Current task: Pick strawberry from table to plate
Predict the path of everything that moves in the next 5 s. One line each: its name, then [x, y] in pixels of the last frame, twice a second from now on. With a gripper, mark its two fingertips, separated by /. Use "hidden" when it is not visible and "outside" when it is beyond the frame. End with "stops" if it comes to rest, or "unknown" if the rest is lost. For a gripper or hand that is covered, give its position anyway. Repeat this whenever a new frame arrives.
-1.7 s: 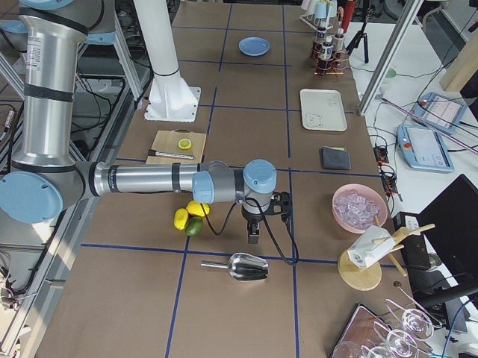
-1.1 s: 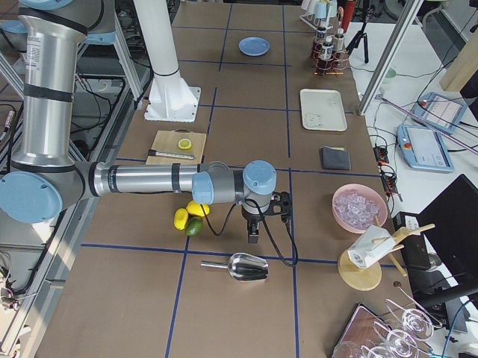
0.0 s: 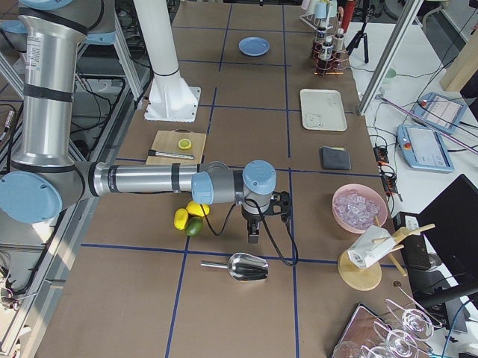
blue plate: [254, 46] [254, 46] [254, 46] [254, 46] [254, 46] [255, 48] [252, 65] [248, 85] [245, 104] stops
robot's left gripper: [264, 6]/[259, 10] [264, 17]/[259, 20] [263, 24]/[259, 29] [259, 34]/[255, 38] [257, 40]/[252, 44] [256, 45]/[255, 45] [258, 53]/[258, 53] [246, 84]/[246, 84] [243, 97]/[243, 97] [243, 95]/[243, 96] [243, 89]/[243, 91]
robot's right gripper: [251, 213]/[252, 238] [251, 213]/[252, 238] [251, 213]/[252, 238] [251, 213]/[251, 238] [251, 214]/[251, 239] [251, 214]/[251, 239] [251, 212]/[251, 236] [250, 212]/[250, 237] [249, 209]/[250, 234] [250, 201]/[251, 224] [247, 183]/[246, 204]

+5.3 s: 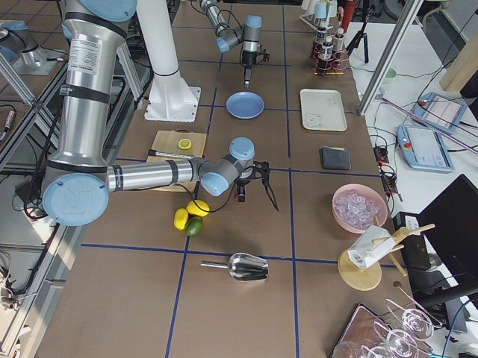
red strawberry: [238, 198] hidden hidden hidden hidden hidden [247, 100] [246, 103] [244, 105] hidden hidden
robot's left gripper: [244, 88]/[244, 91] [244, 88]/[244, 91] [244, 88]/[244, 91] [244, 82]/[244, 84] [250, 67]/[249, 68] [253, 54]/[252, 56] [254, 53]/[252, 55] [254, 53]/[252, 55] [254, 54]/[252, 55] [257, 46]/[253, 49] [269, 22]/[262, 27]
robot's right gripper: [242, 181]/[241, 199] [239, 188]/[239, 204] [239, 194]/[239, 201] [246, 168]/[245, 174] [252, 121]/[250, 127] [247, 98]/[245, 103] [248, 101]/[245, 106] [246, 105]/[244, 109] [247, 100]/[241, 110] [251, 104]/[244, 119] [251, 152]/[249, 170]

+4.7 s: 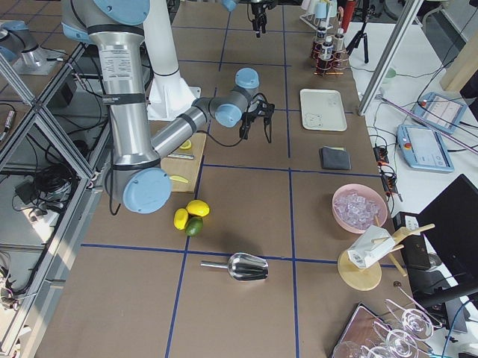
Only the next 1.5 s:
robot's left gripper: [262, 36]/[257, 40] [273, 10]/[266, 17] outside/[265, 3] outside/[262, 4]
robot's right gripper: [251, 123]/[245, 139] [253, 175]/[253, 196] [251, 209]/[253, 234] [250, 211]/[252, 236]

